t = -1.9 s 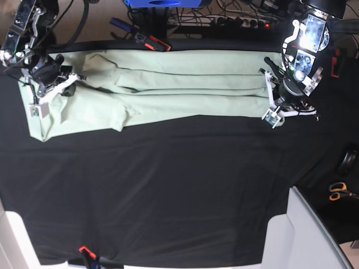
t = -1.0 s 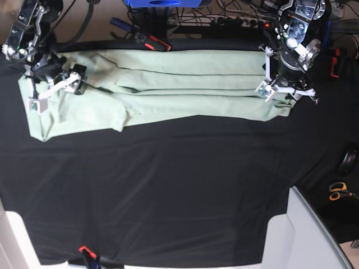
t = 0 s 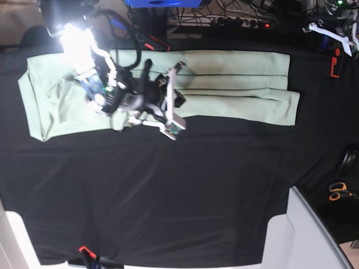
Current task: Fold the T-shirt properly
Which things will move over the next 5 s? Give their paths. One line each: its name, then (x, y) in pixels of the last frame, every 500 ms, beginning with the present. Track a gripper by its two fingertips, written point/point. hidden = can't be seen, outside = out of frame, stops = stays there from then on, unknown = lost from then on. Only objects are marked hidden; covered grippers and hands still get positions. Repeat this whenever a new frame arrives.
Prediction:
robot's left gripper: (329, 33)/(327, 34) (336, 53)/(336, 53) (350, 108)/(327, 104) (314, 121)/(290, 114) (308, 116)/(286, 113) (295, 116)/(286, 116) (296, 123)/(295, 123) (291, 110)/(290, 110) (275, 97)/(274, 96) (270, 78)/(270, 77) (275, 70)/(275, 69)
robot's right gripper: (180, 97)/(180, 97) (207, 97)/(206, 97) (149, 93)/(146, 95) (144, 87)/(131, 95) (144, 87)/(131, 95) (144, 81)/(131, 89) (144, 81)/(131, 89) (144, 81)/(132, 89) (144, 80)/(132, 88) (148, 81)/(135, 89) (151, 80)/(138, 87)

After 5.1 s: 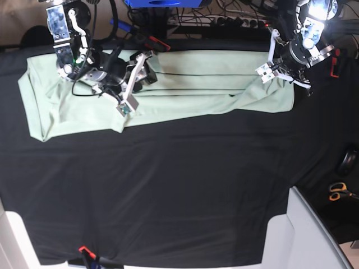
robot's left gripper: (277, 69)/(277, 68) (278, 63)/(278, 62) (288, 65)/(287, 64) (288, 68)/(288, 67) (291, 63)/(288, 50) (263, 87)/(263, 86) (275, 92)/(274, 92) (328, 91)/(320, 91) (326, 89)/(319, 89) (337, 82)/(318, 88) (300, 81)/(279, 86)
robot's right gripper: (153, 78)/(141, 84) (158, 82)/(145, 89) (157, 82)/(145, 89) (157, 83)/(144, 89) (152, 91)/(139, 96) (152, 87)/(139, 91) (132, 95)/(118, 100) (86, 120)/(73, 122) (83, 100)/(71, 100) (85, 104)/(72, 107) (86, 101)/(73, 103)

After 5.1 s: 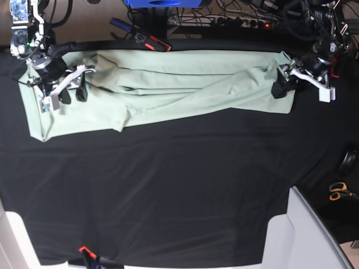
pale green T-shirt: (149, 87) (149, 87) (156, 91) (150, 93) (133, 92) (126, 92) stops
robot's left gripper: (295, 86)/(274, 91) (274, 85)/(267, 85) (284, 100)/(282, 100) (259, 108)/(257, 107) (210, 111)/(207, 110) (171, 107)/(168, 106) (151, 102)/(143, 97) (147, 107)/(134, 97) (289, 114)/(289, 114) (348, 76)/(348, 76) (344, 75)/(344, 75)
robot's right gripper: (86, 98)/(73, 100) (88, 98)/(75, 100) (88, 98)/(75, 100) (88, 98)/(74, 100) (88, 96)/(75, 98) (88, 96)/(75, 98) (88, 96)/(75, 98) (88, 96)/(75, 98) (126, 100)/(114, 106) (177, 126)/(176, 126) (169, 94)/(169, 94)

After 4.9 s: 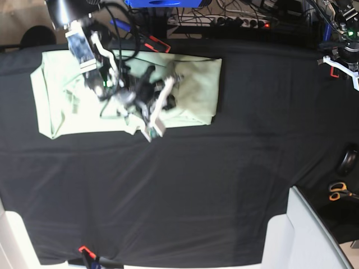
pale green T-shirt: (125, 92) (125, 92) (125, 92) (125, 92) (125, 92) (125, 92) (125, 92) (125, 92) (127, 92) (124, 92) (104, 94)
robot's left gripper: (344, 75)/(344, 75) (344, 75)/(344, 75) (343, 74)/(343, 74) (335, 75)/(335, 75) (329, 78)/(328, 78) stops
robot's right gripper: (173, 104)/(173, 104) (149, 78)/(149, 78) (124, 72)/(123, 72) (156, 78)/(156, 78) (121, 76)/(121, 77) (44, 105)/(34, 106) (37, 85)/(16, 81) (47, 92)/(29, 84) (71, 96)/(54, 90) (91, 90)/(80, 88) (62, 87)/(59, 87)

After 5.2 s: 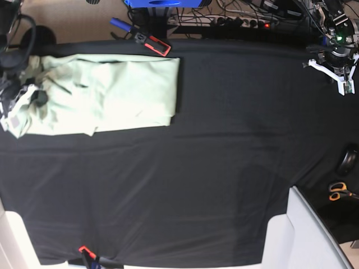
pale green T-shirt: (96, 94) (87, 98) (96, 99) (104, 100) (108, 99) (113, 96) (118, 94) (118, 93) (121, 91) stops
robot's left gripper: (328, 78)/(328, 78) (329, 79)/(329, 79) (327, 78)/(327, 78) (326, 78)/(326, 78) (326, 78)/(326, 78) (326, 78)/(326, 78) (324, 77)/(324, 77) (324, 80)/(324, 80) (322, 77)/(322, 77) (320, 78)/(320, 78) (252, 93)/(233, 92)
robot's right gripper: (46, 98)/(43, 98) (36, 101)/(32, 102) (62, 105)/(58, 107) (76, 107)/(72, 109) (85, 102)/(80, 103) (97, 97)/(93, 99) (120, 87)/(109, 90) (137, 90)/(112, 97) (165, 88)/(134, 97) (123, 112)/(99, 113) (78, 96)/(77, 96)

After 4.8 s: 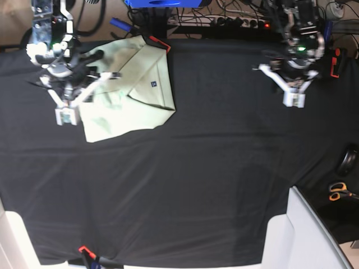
pale green T-shirt: (123, 90) (123, 90) (123, 90) (122, 91) (122, 91) (121, 92) (142, 101) (167, 112) (186, 124) (177, 138) (168, 146)
robot's left gripper: (278, 88)/(276, 88) (225, 102)/(202, 98) (197, 93)/(173, 90) (163, 92)/(140, 89) (149, 96)/(127, 91) (143, 89)/(140, 89) (162, 106)/(160, 105) (207, 127)/(205, 125) (199, 151)/(198, 148) (175, 158)/(174, 154) (169, 174)/(168, 170)
robot's right gripper: (93, 97)/(93, 97) (75, 91)/(74, 91) stops

